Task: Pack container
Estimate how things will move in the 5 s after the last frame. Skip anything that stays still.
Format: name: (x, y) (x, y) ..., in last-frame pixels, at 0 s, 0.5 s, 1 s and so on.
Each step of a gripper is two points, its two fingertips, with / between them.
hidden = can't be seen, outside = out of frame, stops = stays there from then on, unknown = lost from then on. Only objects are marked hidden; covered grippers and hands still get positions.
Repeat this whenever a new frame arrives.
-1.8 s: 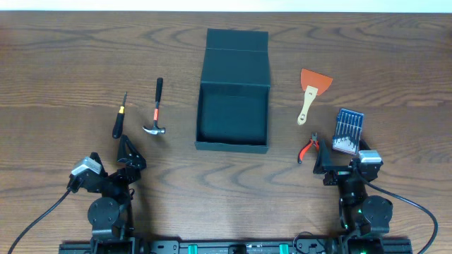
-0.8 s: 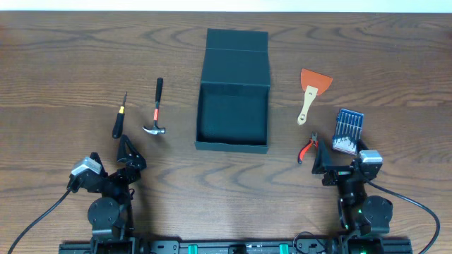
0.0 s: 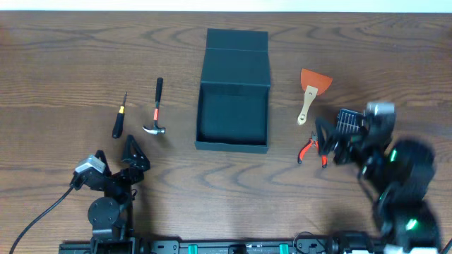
orange scraper with wooden handle: (313, 94) (313, 94) (313, 94) (313, 94) (313, 94) (313, 94) (313, 94) (313, 94) (314, 92) (309, 84) (262, 93)
robot's left gripper: (104, 152)/(131, 137) (114, 150)/(144, 140) (94, 127)/(136, 120) (105, 107)/(143, 102) (109, 108)/(146, 104) stops
robot's right gripper: (318, 116)/(355, 113) (319, 81)/(357, 81) (317, 79)/(355, 84) (294, 82)/(327, 85) (291, 91)/(320, 103) (295, 93)/(323, 108) (296, 96)/(324, 110) (296, 101)/(320, 113) (306, 104)/(307, 105) (302, 91)/(305, 92) (268, 67)/(271, 66)

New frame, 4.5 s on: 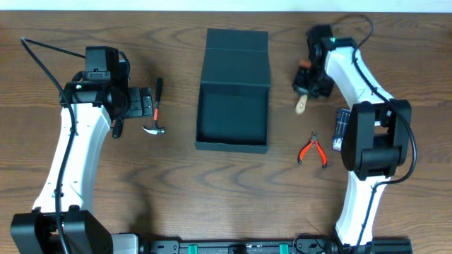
orange scraper with wooden handle: (309, 84) (262, 93) (214, 103) (223, 113) (227, 118) (228, 121) stops
robot's right gripper: (302, 91)/(305, 92) (268, 67)/(271, 66) (230, 116)/(232, 114) (238, 124)/(241, 122) (243, 128)/(245, 126) (241, 131)/(243, 130) (240, 133)/(251, 125) (224, 80)/(254, 64) (274, 48)/(318, 45) (302, 112)/(342, 127) (294, 128)/(324, 148)

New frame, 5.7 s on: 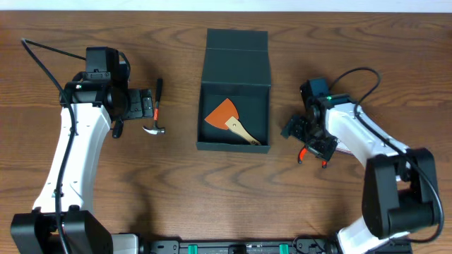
red-handled pliers: (312, 150) (312, 150) (312, 150) (312, 150) (312, 150) (311, 148) (312, 138) (309, 90) (280, 81) (251, 103) (231, 120)
robot's right gripper: (289, 138)/(316, 156) (286, 137)/(315, 153) (287, 138)/(315, 155) (288, 140)/(316, 157) (287, 138)/(315, 155) (295, 143)/(306, 150) (300, 145)/(301, 146) (308, 76)/(309, 76) (252, 94)/(253, 94) (235, 117)/(236, 117) (232, 124)/(233, 124)

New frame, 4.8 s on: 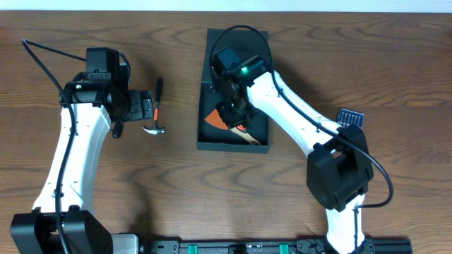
robot's right gripper: (233, 122)/(234, 121) (230, 127)/(232, 127) (228, 127)/(237, 122) (233, 66)/(267, 55) (294, 57)/(337, 56) (340, 103)/(382, 112) (328, 133)/(364, 143) (342, 128)/(376, 141) (336, 127)/(368, 139) (335, 123)/(367, 135) (334, 123)/(365, 135)

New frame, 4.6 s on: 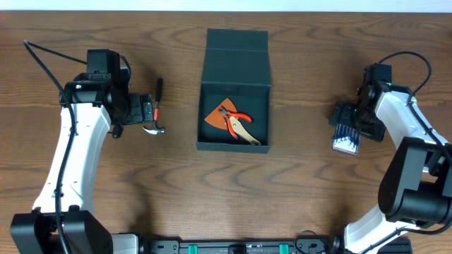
blue precision screwdriver set case: (347, 131) (347, 131) (347, 131) (347, 131) (346, 131) (346, 131) (346, 131) (334, 114) (314, 87) (285, 67) (254, 85)
robot's right gripper: (335, 122)/(367, 134) (333, 125)/(364, 136) (333, 125)/(364, 135) (332, 124)/(363, 135) (332, 124)/(360, 133) (333, 126)/(358, 134) (335, 126)/(358, 134) (339, 121)/(361, 128) (335, 72)/(361, 77) (266, 67)/(292, 63) (230, 89)/(253, 81)

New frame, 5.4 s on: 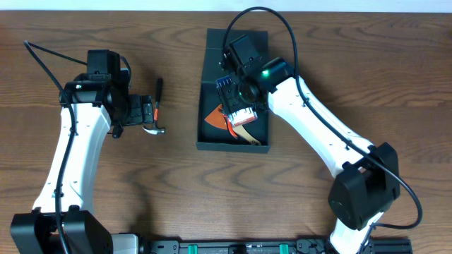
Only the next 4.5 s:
blue precision screwdriver set case: (236, 100) (238, 110) (239, 117) stops
robot's left gripper: (111, 119)/(147, 114) (111, 119)/(147, 114) (111, 119)/(147, 114) (111, 119)/(147, 114) (111, 119)/(147, 114) (111, 118)/(147, 114) (111, 116)/(147, 111) (112, 106)/(147, 102) (130, 108)/(163, 108) (133, 110)/(165, 111)
robot's right gripper: (224, 104)/(246, 96) (227, 115)/(248, 108) (227, 119)/(248, 112) (227, 121)/(247, 114) (223, 122)/(251, 112) (221, 82)/(254, 71) (300, 31)/(345, 31) (355, 40)/(398, 50) (347, 56)/(386, 66) (343, 72)/(380, 81)

